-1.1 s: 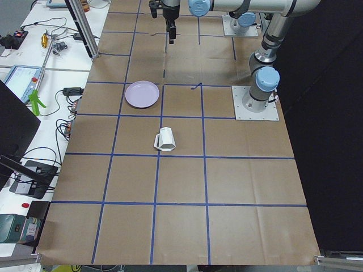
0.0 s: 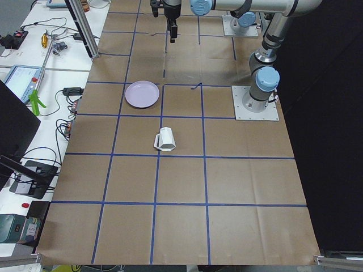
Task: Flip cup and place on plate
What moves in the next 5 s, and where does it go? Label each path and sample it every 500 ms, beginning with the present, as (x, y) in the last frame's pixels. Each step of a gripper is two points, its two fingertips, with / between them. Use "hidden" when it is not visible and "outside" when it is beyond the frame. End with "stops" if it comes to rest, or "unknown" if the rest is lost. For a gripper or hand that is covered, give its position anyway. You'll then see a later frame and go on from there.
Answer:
white faceted cup: (165, 139) (165, 139) (165, 139) (165, 139) (165, 139) (165, 139) (165, 139) (164, 139) (163, 138) (163, 129) (163, 119)
black robot gripper: (172, 43)/(174, 38) (165, 70)/(167, 65) (167, 107)/(169, 102) (170, 145)/(170, 139) (171, 159)/(171, 155) (170, 147)/(170, 149) (171, 138)/(171, 144) (170, 138)/(169, 143) (166, 139)/(166, 142) (165, 127)/(165, 130) (163, 113)/(163, 116)

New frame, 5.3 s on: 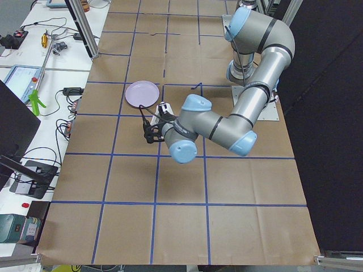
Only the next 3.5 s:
white faceted cup: (163, 114) hidden (135, 64) (136, 71) (139, 83) (142, 87) (145, 90) (145, 90)
black robot gripper: (163, 106)/(163, 109) (149, 83)/(149, 83) (139, 65)/(139, 64) (136, 64)/(137, 62) (139, 77)/(139, 75) (141, 82)/(142, 80) (143, 85)/(144, 82) (150, 67)/(150, 63)

